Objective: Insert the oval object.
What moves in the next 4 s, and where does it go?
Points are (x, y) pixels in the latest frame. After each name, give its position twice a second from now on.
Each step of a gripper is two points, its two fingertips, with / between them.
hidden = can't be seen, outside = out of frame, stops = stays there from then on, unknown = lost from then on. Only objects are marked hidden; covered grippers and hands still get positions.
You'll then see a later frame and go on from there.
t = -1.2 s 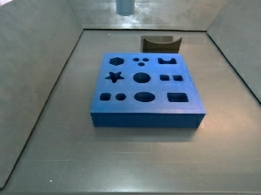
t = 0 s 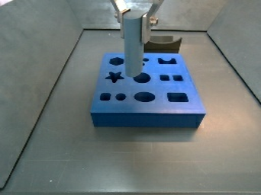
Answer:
gray-blue oval peg: (134, 44) (131, 48) (129, 51) (138, 63) (146, 74) (146, 79) (146, 83) (145, 91) (145, 97)
robot gripper: (123, 37)/(145, 42) (124, 41)/(140, 48) (124, 45)/(136, 54) (134, 55)/(144, 65) (143, 66)/(152, 76) (143, 71)/(151, 81) (143, 76)/(150, 86) (143, 83)/(149, 93) (142, 89)/(149, 99)

